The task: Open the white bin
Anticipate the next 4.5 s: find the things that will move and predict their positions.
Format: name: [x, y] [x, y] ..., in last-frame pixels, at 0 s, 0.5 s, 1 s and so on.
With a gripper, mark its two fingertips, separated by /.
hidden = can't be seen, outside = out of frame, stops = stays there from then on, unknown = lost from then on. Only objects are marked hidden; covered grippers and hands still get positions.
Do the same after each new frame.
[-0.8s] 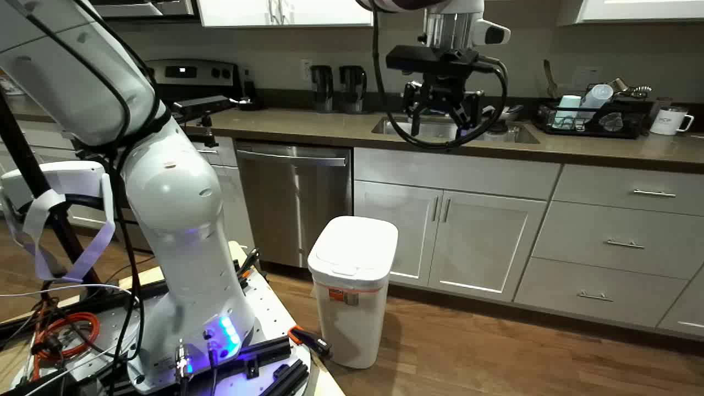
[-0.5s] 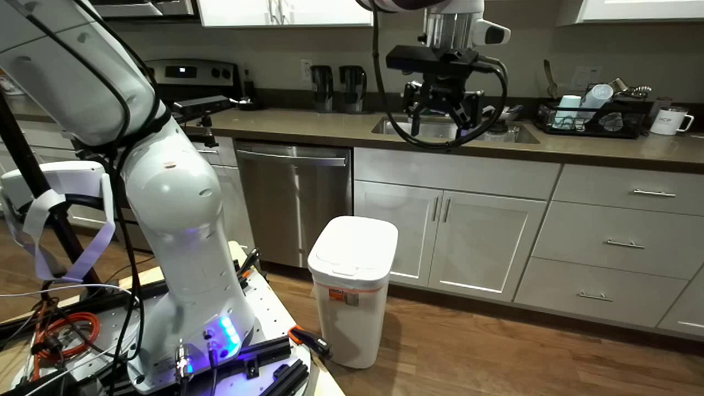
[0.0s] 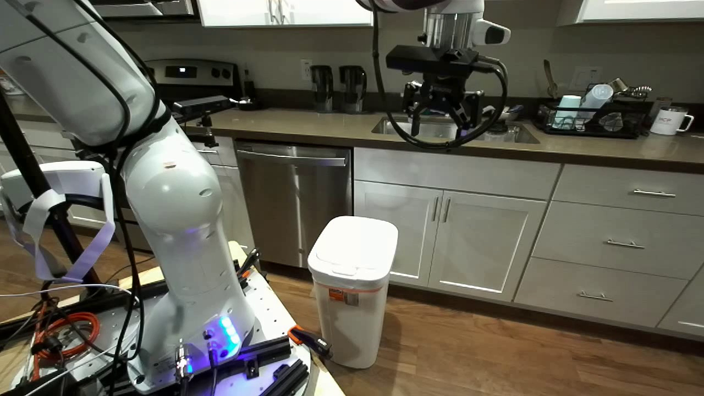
black robot gripper: [414, 134]/[459, 141] [408, 157]/[448, 166] [402, 181]/[437, 191] [370, 201]/[400, 210] [345, 217]/[374, 224] [339, 234]/[363, 241] [339, 249]/[351, 252] [342, 257]/[348, 259] [346, 261]/[350, 263] [349, 265]/[352, 266]

